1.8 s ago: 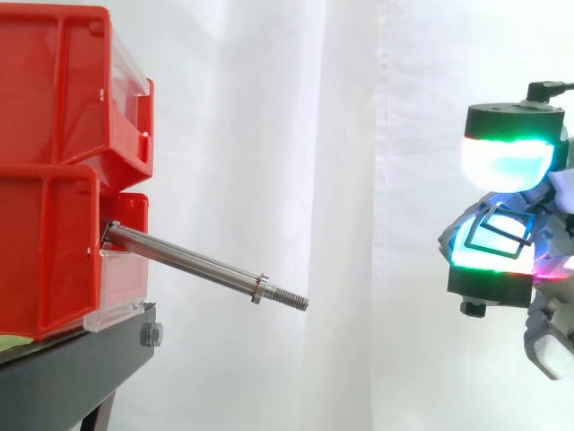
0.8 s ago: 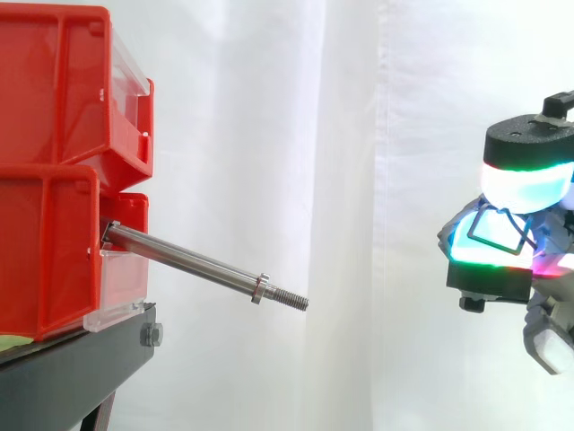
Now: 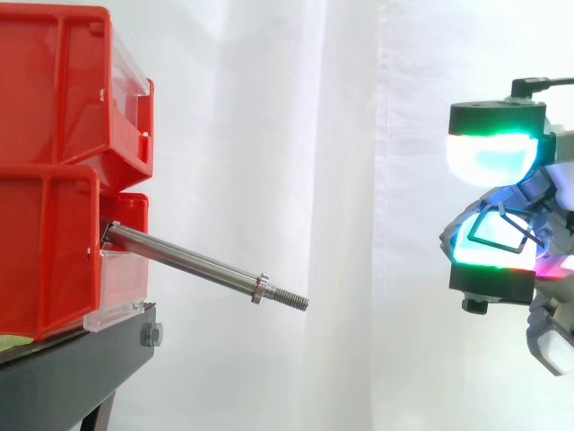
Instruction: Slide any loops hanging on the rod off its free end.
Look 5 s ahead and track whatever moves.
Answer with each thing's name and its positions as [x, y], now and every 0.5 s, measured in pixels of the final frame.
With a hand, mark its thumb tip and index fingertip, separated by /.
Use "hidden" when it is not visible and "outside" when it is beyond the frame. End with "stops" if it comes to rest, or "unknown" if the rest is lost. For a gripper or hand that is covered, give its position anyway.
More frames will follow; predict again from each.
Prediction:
dark square loop: [500, 230] [501, 229] [504, 226] [505, 223] [504, 220] [509, 216] [509, 213] [490, 214] [480, 222] [490, 230] [487, 242]
dark thin loop: [522, 226] [529, 236] [533, 240] [536, 241] [536, 239] [540, 236] [538, 234] [511, 236] [499, 246] [514, 256] [511, 268]
five-fingered robot hand: [482, 177]/[493, 224] [500, 195]/[493, 224] [509, 199]/[496, 222] [512, 198]/[496, 218] [506, 191]/[495, 214] [504, 189]/[499, 211] [505, 188]/[497, 207] [492, 185]/[474, 201] [488, 194]/[463, 202] [503, 207]/[475, 210] [503, 217]/[473, 218]

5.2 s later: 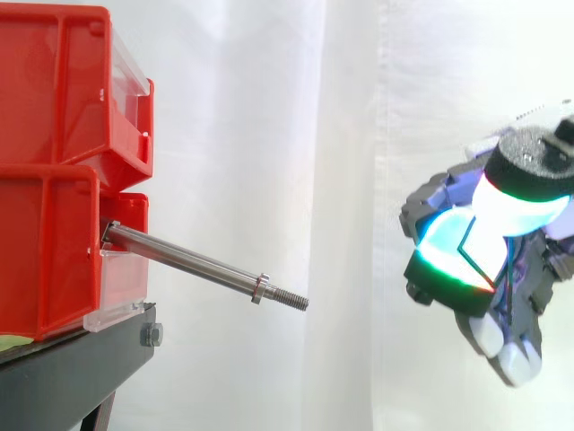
dark square loop: [485, 250] [466, 251] [468, 254] [475, 254] [502, 267] hidden hidden [523, 91] [490, 27] stops
five-fingered robot hand: [503, 225]/[472, 224] [474, 203]/[457, 233] [477, 221]/[456, 238] [476, 219]/[457, 235] [493, 238]/[477, 254] [559, 214]/[556, 233] [572, 177]/[567, 197] [509, 72]/[494, 90] [493, 18]/[474, 40] stops

